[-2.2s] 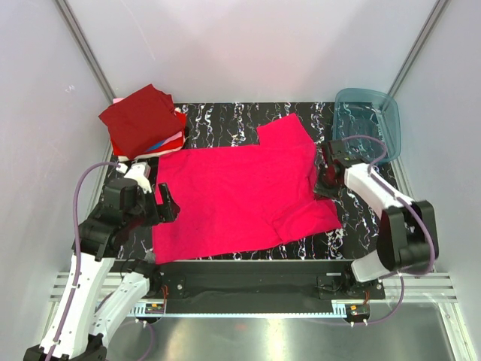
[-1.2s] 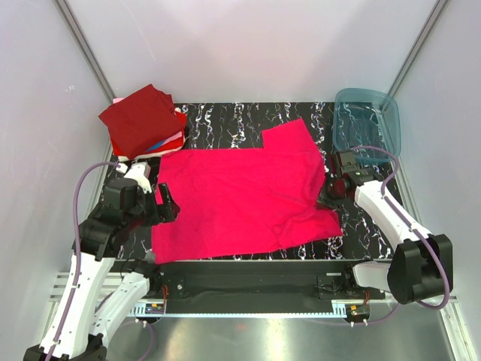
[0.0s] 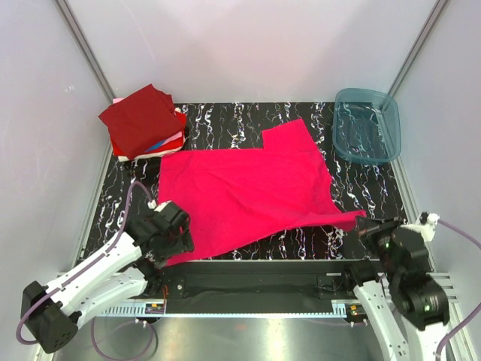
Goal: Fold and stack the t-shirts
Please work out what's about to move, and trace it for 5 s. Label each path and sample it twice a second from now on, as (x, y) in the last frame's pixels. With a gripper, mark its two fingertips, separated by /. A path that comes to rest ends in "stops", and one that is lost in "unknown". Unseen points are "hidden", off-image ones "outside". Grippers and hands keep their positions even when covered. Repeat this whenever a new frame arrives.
bright pink t-shirt: (246, 192) (256, 196) (256, 196) (256, 196) (256, 196) (257, 195) (260, 189) (263, 182) (260, 181) stops
robot's left gripper: (171, 255)/(191, 249) (177, 257)/(194, 252) (182, 272)/(203, 270) (181, 266)/(207, 269) (197, 264)/(200, 264) (200, 261)/(200, 261) (194, 235)/(194, 235) (182, 220)/(182, 220) (183, 211)/(185, 211) (171, 204)/(190, 203) (176, 228)/(193, 220)
robot's right gripper: (359, 216)/(359, 216) (374, 208)/(374, 208) (371, 204)/(371, 204) (370, 203)/(370, 203) (367, 205)/(367, 205) (368, 205)/(368, 205) (350, 183)/(350, 183) (339, 170)/(339, 170) (324, 148)/(324, 148) (315, 148)/(338, 158) (336, 189)/(353, 206)

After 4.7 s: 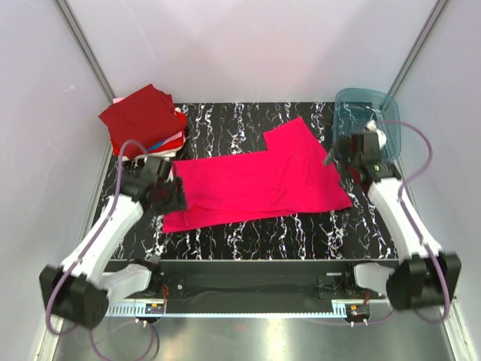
bright pink t-shirt: (259, 181) (259, 181) (257, 180) (256, 180) (256, 180) (257, 180) (260, 183) (261, 196) stops
robot's left gripper: (169, 213)/(186, 209) (180, 237)/(196, 229) (183, 215)/(183, 215) (153, 207)/(171, 198) (167, 222)/(187, 210) (178, 232)/(186, 228) (162, 194)/(162, 194) (157, 215)/(167, 208) (139, 202)/(165, 192) stops
robot's right gripper: (327, 161)/(349, 174) (336, 194)/(351, 210) (338, 200)/(339, 200) (340, 193)/(340, 193) (340, 193)/(340, 193) (342, 195)/(342, 195) (350, 192)/(350, 192) (343, 208)/(351, 222) (335, 162)/(348, 177) (308, 111)/(324, 120) (297, 137)/(312, 143)

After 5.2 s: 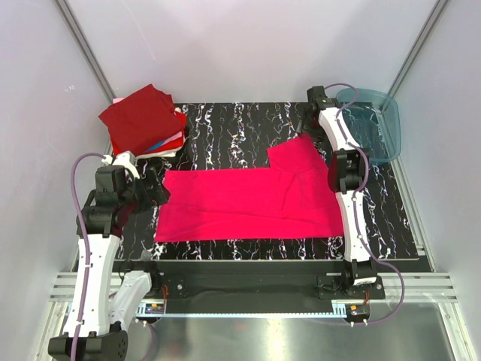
bright pink t-shirt: (261, 198) (261, 198) (260, 198) (259, 200) (256, 202) (255, 202) (254, 201) (253, 202) (253, 209) (255, 213) (256, 214)
robot's left gripper: (143, 202)/(168, 193) (143, 202)/(168, 193) (147, 204)/(172, 194) (157, 176)/(171, 169) (161, 176)/(174, 170) (167, 176)/(174, 173) (171, 174)/(171, 173) (164, 169)/(164, 169) (164, 179)/(164, 179) (158, 192)/(166, 188) (150, 184)/(164, 177)
robot's right gripper: (302, 137)/(316, 142) (304, 137)/(304, 137) (306, 139)/(306, 139) (313, 146)/(313, 146) (311, 150)/(311, 150) (315, 150)/(315, 150) (315, 151)/(315, 151) (328, 159)/(328, 159) (342, 180)/(342, 180) (346, 198)/(346, 198) (329, 199)/(342, 215)

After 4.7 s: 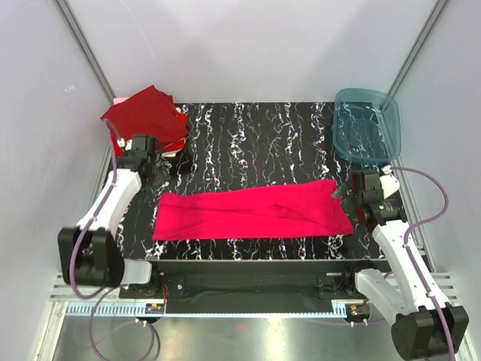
bright pink t-shirt: (256, 214) (256, 214) (244, 195) (246, 190) (249, 190) (249, 190) (249, 190) (249, 190) (249, 190) (245, 190) (242, 192)
robot's left gripper: (147, 189)/(163, 181) (170, 192)/(182, 187) (180, 203)/(190, 201) (220, 234)/(231, 232) (222, 234)/(238, 231) (206, 249)/(216, 248) (212, 250)/(221, 248) (217, 250)/(228, 248) (222, 251)/(226, 250) (216, 244)/(216, 244) (206, 247)/(208, 247)
robot's right gripper: (338, 196)/(356, 214) (310, 210)/(321, 223) (294, 171)/(305, 181) (253, 125)/(263, 133) (262, 109)/(277, 119) (265, 183)/(283, 190) (274, 212)/(292, 218) (278, 222)/(296, 228) (279, 224)/(297, 230) stops

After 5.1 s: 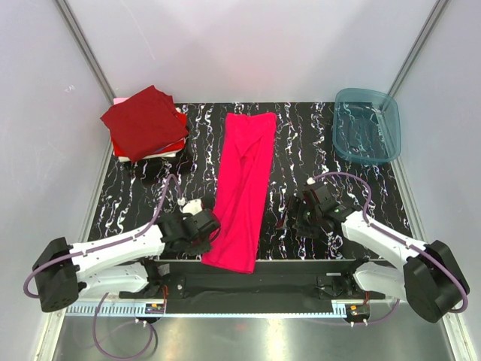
bright pink t-shirt: (240, 193) (240, 193) (238, 195) (238, 195) (240, 193) (240, 193) (240, 193) (240, 193) (240, 193) (243, 178) (243, 175)
robot's left gripper: (204, 249)/(207, 248) (203, 248)/(203, 248) (189, 241)/(189, 241) (185, 241)/(185, 241) (212, 248)/(214, 248) (214, 252)/(229, 257) (193, 250)/(207, 247) (199, 250)/(213, 248) (203, 250)/(215, 249) (203, 249)/(214, 248) (197, 239)/(208, 237)
robot's right gripper: (278, 227)/(296, 234) (277, 227)/(295, 233) (277, 227)/(295, 234) (277, 228)/(295, 234) (277, 228)/(295, 235) (275, 229)/(291, 236) (255, 238)/(271, 243) (241, 165)/(258, 167) (245, 166)/(261, 164) (247, 146)/(267, 142) (259, 128)/(284, 128)

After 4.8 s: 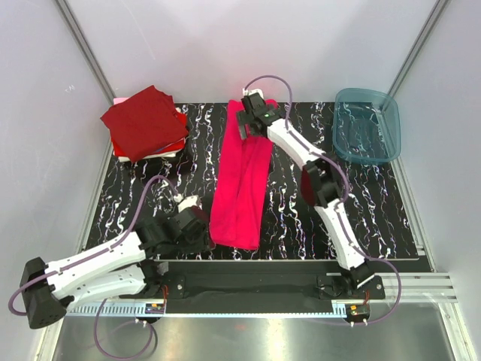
bright pink t-shirt: (243, 175) (243, 175) (243, 175) (243, 175) (244, 175) (249, 181) (249, 172) (248, 163) (249, 160) stops
robot's left gripper: (202, 246)/(213, 245) (195, 236)/(204, 233) (200, 240)/(208, 237) (204, 237)/(214, 234) (209, 237)/(209, 237) (226, 250)/(226, 250) (222, 215)/(222, 215) (221, 184)/(221, 184) (223, 167)/(223, 167) (223, 162)/(223, 162) (207, 142)/(227, 139)
robot's right gripper: (248, 133)/(269, 128) (261, 188)/(278, 192) (254, 238)/(268, 243) (254, 241)/(259, 243) (258, 241)/(258, 241) (276, 245)/(276, 245) (274, 217)/(274, 217) (274, 183)/(274, 183) (272, 166)/(272, 166) (272, 165)/(272, 165) (276, 145)/(292, 149)

